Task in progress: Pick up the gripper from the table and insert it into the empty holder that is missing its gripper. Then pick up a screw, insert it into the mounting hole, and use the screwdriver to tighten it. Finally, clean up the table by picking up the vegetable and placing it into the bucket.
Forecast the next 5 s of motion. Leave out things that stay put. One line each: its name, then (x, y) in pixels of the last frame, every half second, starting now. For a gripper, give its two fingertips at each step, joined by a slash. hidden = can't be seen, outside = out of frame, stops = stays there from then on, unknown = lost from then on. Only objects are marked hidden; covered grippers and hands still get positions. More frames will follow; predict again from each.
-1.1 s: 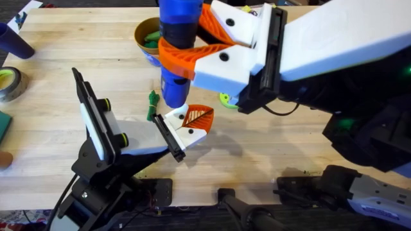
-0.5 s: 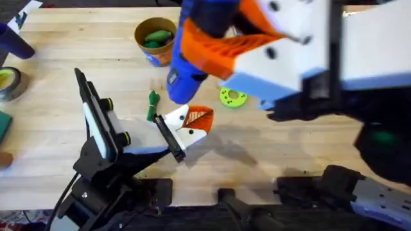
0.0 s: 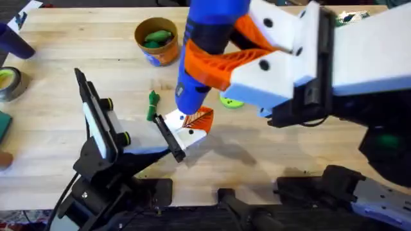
blue electric screwdriver: (208, 45) (196, 53) (191, 55) (188, 54) (185, 54) (184, 56) (183, 57) (183, 58) (182, 58) (182, 56) (181, 53)
robot's right gripper: (188, 33)/(189, 32) (179, 46)/(179, 45) (176, 45)/(177, 44) (172, 45)/(173, 43) (170, 46)/(170, 45) (170, 47)/(170, 46) (168, 49)/(169, 48) (168, 49)/(169, 48) (169, 51)/(169, 49) (168, 53)/(169, 52) (166, 50)/(166, 49)

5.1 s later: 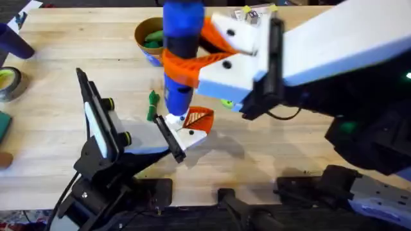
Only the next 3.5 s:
blue electric screwdriver: (181, 53) (211, 50) (241, 48) (265, 46) hidden hidden hidden (276, 85)
robot's right gripper: (166, 43)/(167, 42) (189, 10)/(189, 9) (221, 15)/(222, 14) (262, 41)/(263, 40) (256, 78)/(256, 77) (261, 91)/(262, 84) (259, 91)/(268, 63) (257, 75)/(289, 44)

